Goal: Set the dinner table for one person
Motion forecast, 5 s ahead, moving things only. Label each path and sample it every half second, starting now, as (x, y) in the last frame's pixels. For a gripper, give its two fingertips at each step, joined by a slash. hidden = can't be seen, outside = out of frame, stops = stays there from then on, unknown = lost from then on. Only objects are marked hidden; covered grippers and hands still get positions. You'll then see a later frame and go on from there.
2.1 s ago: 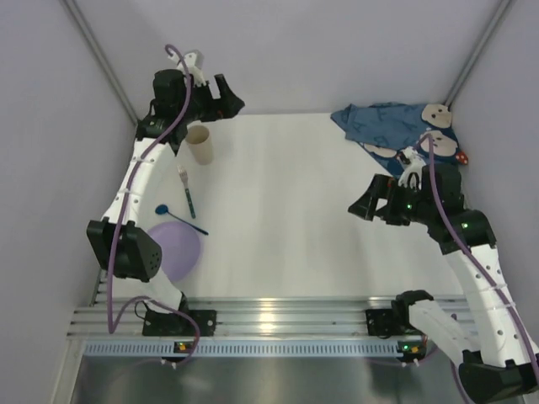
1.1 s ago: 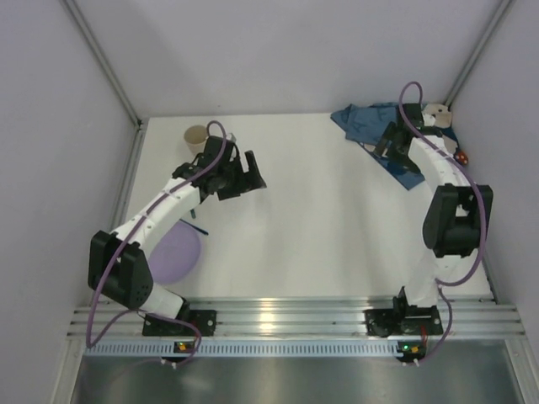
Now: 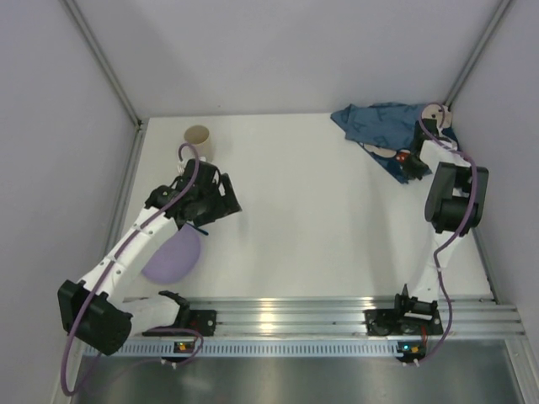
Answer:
blue cartoon placemat: (400, 136) (379, 154) (336, 207) (327, 210) (326, 210) (327, 210) (338, 215) (333, 217) (330, 218) (326, 219) (312, 218)
robot's left gripper: (215, 219)/(240, 209) (217, 217)/(241, 208) (230, 205)/(253, 197) (247, 213)/(270, 208) (258, 201)/(281, 202) (278, 200)/(282, 200) (286, 210)/(286, 210) (281, 214)/(281, 214) (279, 214)/(279, 214) (237, 215)/(237, 215) (224, 228)/(224, 228)
robot's right gripper: (407, 178)/(407, 178) (364, 178)/(364, 178) (286, 189)/(310, 198) (336, 192)/(362, 203) (364, 208)/(391, 220) (360, 213)/(385, 226) (377, 192)/(401, 206) (362, 183)/(384, 195) (358, 198)/(358, 198) (397, 204)/(397, 204) (384, 203)/(385, 203)

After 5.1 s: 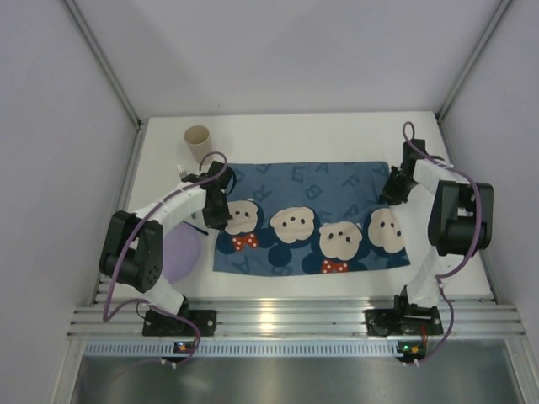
green-handled fork: (187, 192) (187, 192) (187, 192) (187, 192) (176, 193) (186, 181) (231, 172) (236, 209) (234, 223) stops
blue spoon: (180, 219) (180, 219) (180, 219) (180, 219) (179, 219) (185, 217) (196, 215) stops
robot's left gripper: (222, 229)/(222, 229) (204, 221)/(225, 215) (174, 200)/(193, 192) (181, 199)/(197, 193) (187, 194)/(187, 193) (164, 182)/(165, 181) (241, 169)/(243, 168) (235, 219)/(237, 219) (234, 224)/(236, 224) (208, 207)/(225, 203) (186, 214)/(197, 209)
robot's right gripper: (379, 202)/(383, 204) (368, 192)/(390, 203) (364, 188)/(388, 198) (367, 205)/(393, 214) (368, 207)/(394, 216) (369, 207)/(395, 215) (372, 209)/(398, 218) (370, 221)/(396, 230) (369, 228)/(395, 237) stops

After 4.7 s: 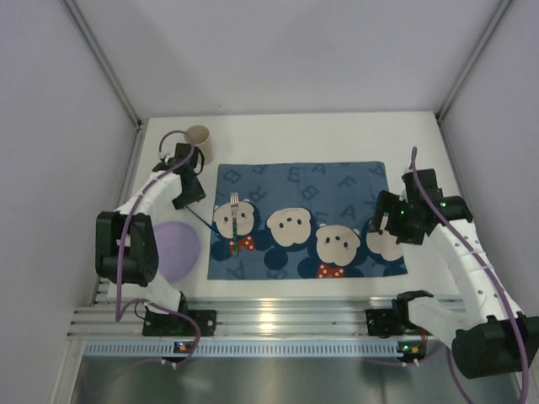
blue spoon: (196, 216) (198, 218) (195, 196) (309, 193) (366, 201) (376, 213) stops
beige cup: (199, 144) (199, 144) (199, 144) (199, 144) (199, 144) (199, 144) (199, 144) (199, 144) (199, 144) (202, 143) (212, 139)
robot's left gripper: (184, 207)/(197, 201) (187, 217)/(194, 214) (185, 190)/(185, 190) (305, 173)/(305, 173) (371, 192)/(371, 192) (365, 213)/(375, 204) (330, 164)/(344, 157) (200, 145)/(216, 136) (181, 150)/(196, 141) (183, 149)/(196, 140) (195, 138)/(196, 138)
robot's right gripper: (369, 230)/(395, 239) (370, 231)/(396, 239) (370, 226)/(397, 235) (372, 219)/(399, 229) (375, 232)/(404, 241) (375, 236)/(405, 243) (369, 234)/(398, 242) (363, 230)/(390, 239) (361, 228)/(388, 238) (359, 226)/(386, 236) (357, 207)/(384, 216)

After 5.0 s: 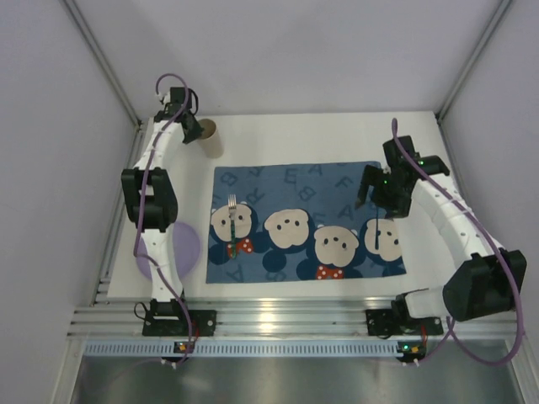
beige cup: (208, 138) (289, 158) (306, 185) (329, 179) (358, 174) (356, 168) stops
purple plate: (168, 252) (168, 252) (168, 252) (168, 252) (168, 252) (168, 252) (168, 252) (170, 252) (177, 243) (262, 228) (287, 222)
robot's left gripper: (195, 138)/(196, 137) (275, 149)/(275, 149) (293, 176)/(294, 177) (263, 163)/(294, 163) (183, 203)/(212, 191) (183, 235)/(210, 224) (192, 239)/(212, 233) (200, 242)/(203, 241) (196, 216)/(196, 216) (302, 222)/(302, 222) (318, 230)/(318, 230)
robot's right gripper: (357, 207)/(384, 216) (304, 154)/(329, 158) (318, 186)/(319, 186) (336, 181)/(337, 181) (371, 175)/(372, 175) (357, 168)/(380, 174) (351, 153)/(378, 159) (357, 173)/(385, 180) (360, 176)/(388, 182) (378, 185)/(409, 192) (387, 201)/(420, 209)

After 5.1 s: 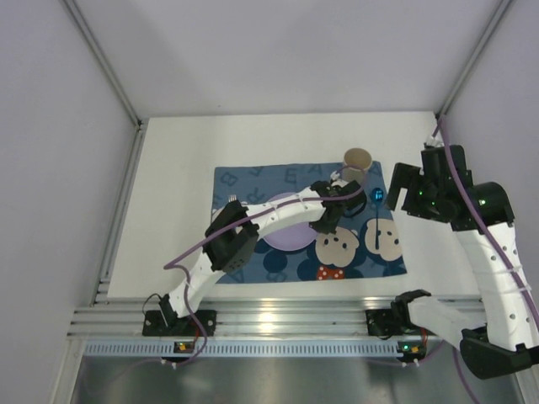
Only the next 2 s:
robot's left gripper: (319, 230)/(319, 230) (309, 233)/(325, 239) (288, 203)/(315, 207) (200, 228)/(232, 226) (184, 219)/(217, 214)
robot's right gripper: (387, 203)/(420, 210) (386, 205)/(419, 212) (375, 205)/(407, 211) (377, 235)/(405, 242) (381, 234)/(409, 247)

